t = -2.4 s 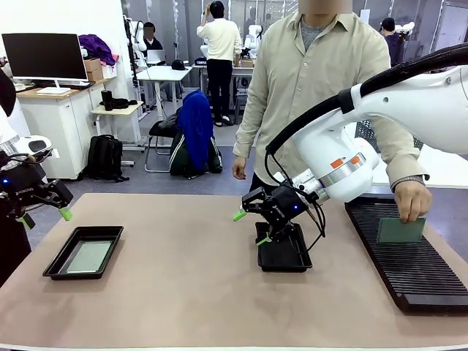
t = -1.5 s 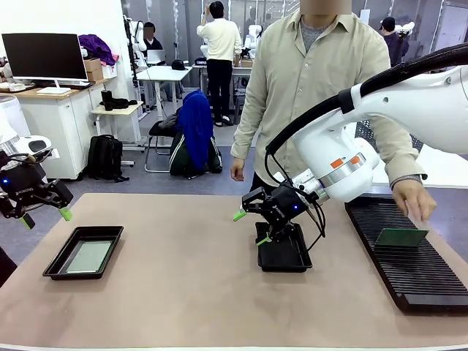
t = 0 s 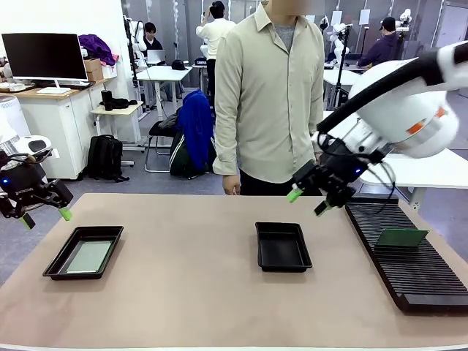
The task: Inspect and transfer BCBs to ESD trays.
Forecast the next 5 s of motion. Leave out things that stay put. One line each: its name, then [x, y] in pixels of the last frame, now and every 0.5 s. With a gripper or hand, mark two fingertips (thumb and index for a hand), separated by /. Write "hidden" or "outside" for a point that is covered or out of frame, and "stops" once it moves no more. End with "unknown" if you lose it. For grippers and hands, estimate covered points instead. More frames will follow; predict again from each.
hand on the left: [238, 194]/[233, 196] [261, 187]/[256, 190] [284, 181]/[279, 184] [305, 178]/[301, 179] [324, 181]/[320, 182] [323, 181]/[319, 183] [322, 180]/[318, 181] [320, 176]/[316, 177] [319, 174]/[314, 176] stops
robot's right gripper: [312, 215]/[287, 201] [358, 192]/[335, 187] [394, 173]/[381, 182] [413, 170]/[415, 187] [432, 167]/[452, 187] [443, 169]/outside [443, 169]/outside [443, 169]/outside [433, 174]/[457, 196] [421, 191]/[442, 214] [410, 199]/[427, 223]

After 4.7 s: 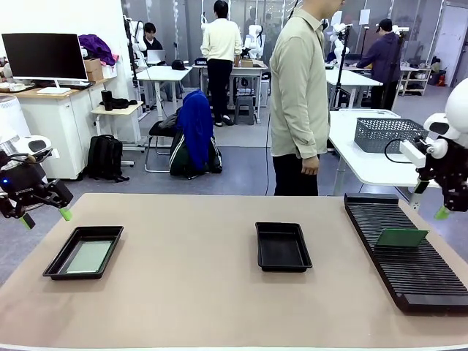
hand on the left: [317, 173]/[312, 175] [317, 173]/[313, 174] [318, 173]/[314, 174] [319, 173]/[314, 174] [318, 173]/[313, 174] [317, 173]/[312, 175] [321, 177]/[316, 178] [323, 181]/[319, 183] [325, 183]/[321, 185] [323, 183]/[319, 186] [321, 184]/[317, 186]
robot's right gripper: [417, 194]/[436, 218] [408, 202]/[424, 227] [406, 210]/[421, 235] [404, 218]/[419, 243] [402, 220]/[415, 245] [401, 219]/[414, 245] [402, 221]/[414, 245] [402, 223]/[412, 242] [403, 228]/[410, 242] [403, 233]/[408, 242] [405, 235]/[407, 240]

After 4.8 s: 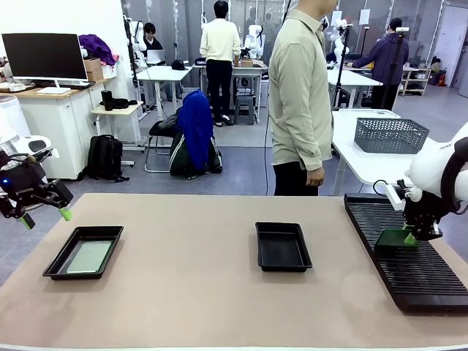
green circuit board: [401, 238] [401, 238] [401, 238] [401, 237] [408, 229] [427, 208] [449, 179] [464, 153] [467, 141] stops
hand on the left: [322, 184]/[318, 186] [319, 184]/[314, 186] [316, 186]/[308, 192] [317, 184]/[310, 191] [314, 185]/[304, 191] [313, 185]/[303, 190] [313, 184]/[304, 190] [315, 185]/[307, 189] [317, 184]/[311, 188] [319, 183]/[313, 186] [320, 182]/[314, 184]
robot's right gripper: [404, 234]/[407, 241] [406, 237]/[407, 239] [406, 236]/[406, 236] [405, 236]/[405, 236] [409, 229]/[409, 229] [432, 206]/[432, 206] [456, 177]/[456, 177] outside outside stops

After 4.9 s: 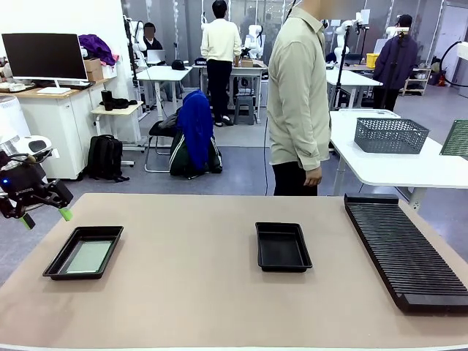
green circuit board: [467, 139] [462, 140] [435, 148] [404, 161] [368, 176] [339, 189] [313, 202] [290, 214] [280, 224] [277, 234] [276, 239]
hand on the left: [320, 182]/[314, 185] [320, 179]/[315, 182] [324, 175]/[319, 177] [324, 170]/[318, 173] [320, 169]/[314, 171] [320, 168]/[314, 170] [321, 168]/[315, 172] [321, 168]/[315, 174] [320, 169]/[314, 174] [321, 171]/[315, 175] [321, 173]/[315, 176]
robot's right gripper: outside outside [441, 145]/[441, 146] [405, 158]/[404, 158] [374, 175]/[373, 175] [343, 188]/[343, 188] [313, 201]/[313, 200] [294, 213]/[293, 213] [282, 225]/[282, 225] [280, 234]/[279, 234] [279, 239]/[279, 239]

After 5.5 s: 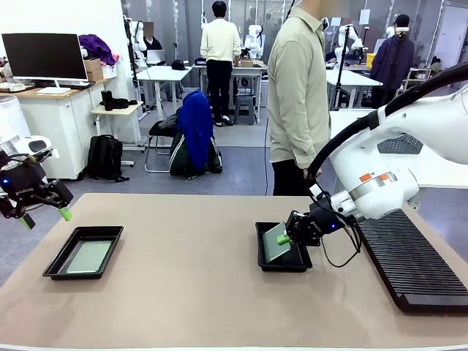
green circuit board: [276, 242] [277, 243] [278, 243] [280, 246] [281, 248] [282, 250] stops
robot's right gripper: [280, 242]/[279, 241] [280, 242]/[280, 242] [281, 242]/[280, 242] [285, 246]/[279, 241] [291, 249]/[276, 237] [296, 246]/[274, 231] [306, 241]/[279, 227] [318, 235]/[287, 224] [323, 229]/[292, 220] stops

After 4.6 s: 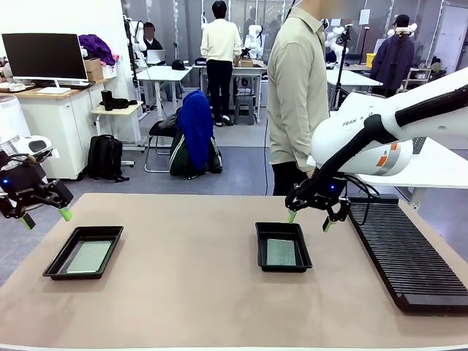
robot's left gripper: [68, 220]/[34, 227] [68, 220]/[34, 227] [68, 220]/[34, 227] [68, 220]/[34, 227] [79, 207]/[44, 215] [116, 193]/[80, 200] [157, 189]/[121, 195] [198, 193]/[162, 198] [225, 200]/[190, 204] [248, 205]/[214, 208] [259, 214]/[228, 214]
robot's right gripper: [323, 229]/[292, 220] [323, 229]/[292, 220] [323, 229]/[292, 220] [323, 229]/[292, 220] [330, 225]/[299, 213] [352, 225]/[323, 209] [370, 225]/[345, 207] [384, 231]/[362, 212] [386, 232]/[368, 211] stops

